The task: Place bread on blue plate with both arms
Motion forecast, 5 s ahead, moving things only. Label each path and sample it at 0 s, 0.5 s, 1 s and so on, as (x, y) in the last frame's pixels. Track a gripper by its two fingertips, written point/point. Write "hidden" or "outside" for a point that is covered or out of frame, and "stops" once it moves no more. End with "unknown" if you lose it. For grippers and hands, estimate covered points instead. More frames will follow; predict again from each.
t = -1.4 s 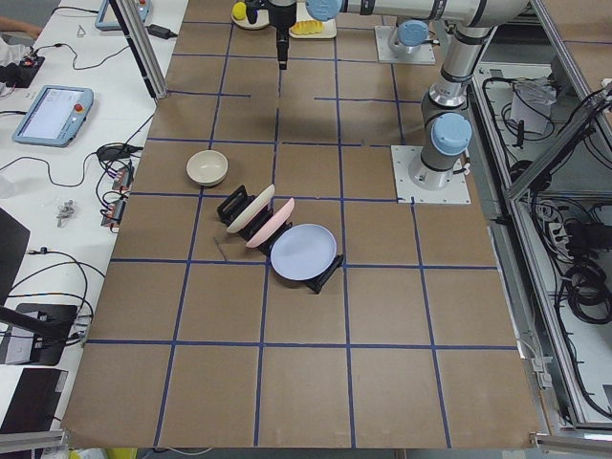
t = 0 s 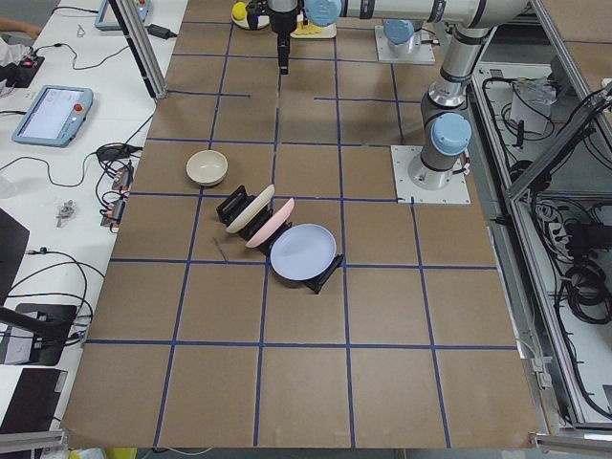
blue plate: (303, 251) (303, 251) (303, 251) (303, 251) (303, 251) (303, 251) (303, 251) (306, 244) (320, 220) (333, 197) (318, 154)
yellow bread: (307, 28) (308, 23) (309, 19) (310, 15) hidden hidden hidden hidden hidden hidden hidden
left gripper: (284, 75)/(284, 70) (291, 140)/(291, 134) (298, 205)/(298, 197) (302, 256)/(301, 248) (295, 263)/(294, 256) (288, 270)/(286, 264) (285, 273)/(283, 268) (288, 265)/(286, 261) (299, 237)/(298, 233) (311, 209)/(310, 205) (297, 162)/(297, 158)

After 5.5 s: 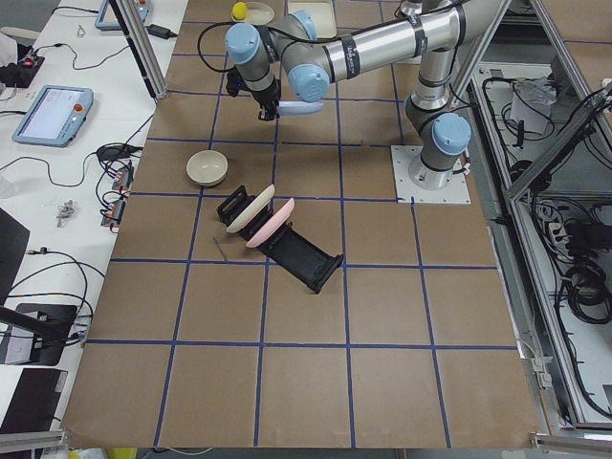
blue plate: (298, 107) hidden hidden (280, 93) stops
yellow bread: hidden (287, 2) (287, 3) (287, 4) (281, 28) (274, 54) (271, 73) (271, 85) (271, 90) stops
left gripper: (279, 111)/(279, 107) (274, 102)/(274, 98) (270, 98)/(270, 93) (265, 97)/(265, 91) (269, 92)/(269, 87) (272, 87)/(272, 83) (273, 86)/(273, 82) (270, 89)/(270, 84) (271, 87)/(271, 82) (276, 82)/(276, 77) (280, 78)/(280, 73)
right gripper: outside (284, 4)/(284, 0) (284, 5)/(284, 0) (284, 6)/(284, 1) (278, 31)/(278, 26) (272, 56)/(272, 51) (269, 75)/(269, 70) (269, 87)/(269, 81) (271, 85)/(271, 79) (274, 71)/(274, 65) (277, 59)/(277, 53)

